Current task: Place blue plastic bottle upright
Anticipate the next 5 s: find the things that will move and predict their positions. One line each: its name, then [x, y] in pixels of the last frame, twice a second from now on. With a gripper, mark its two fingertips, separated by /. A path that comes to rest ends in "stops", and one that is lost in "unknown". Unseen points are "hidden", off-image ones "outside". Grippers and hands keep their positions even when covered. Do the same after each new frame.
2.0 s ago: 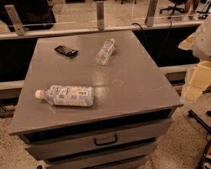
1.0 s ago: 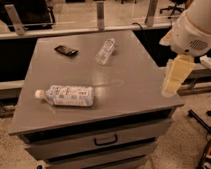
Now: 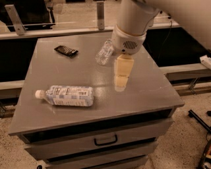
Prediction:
robot gripper with yellow fingers: [119, 89]/[114, 47] [98, 91]/[96, 48] [79, 94]/[80, 51] [67, 97]/[69, 53] [59, 101]/[62, 57] [48, 107]/[53, 62] [39, 115]/[44, 68] [41, 121]/[46, 74] [44, 119]/[49, 76] [46, 117]/[52, 78] [52, 111]/[56, 86]

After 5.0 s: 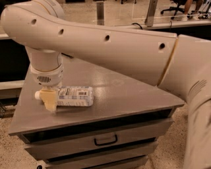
blue-labelled plastic bottle with white cap: [66, 96] [67, 93] [72, 85] [74, 76] [77, 67] [79, 62] [77, 64] [76, 73] [74, 82] [71, 84] [72, 85]
robot gripper with yellow fingers: [52, 111]/[56, 86] [53, 104]/[56, 86] [59, 93]/[62, 78] [63, 83]/[66, 66] [68, 72]/[69, 53] [71, 66]/[72, 46] [72, 67]/[73, 47] [71, 75]/[72, 55] [70, 83]/[70, 63] [70, 90]/[67, 66] [79, 99]/[69, 66]

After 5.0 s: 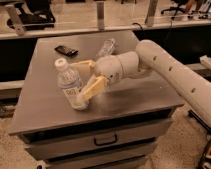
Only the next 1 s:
robot gripper with yellow fingers: [79, 99]/[69, 66] [85, 101]/[76, 66] [91, 103]/[83, 67]

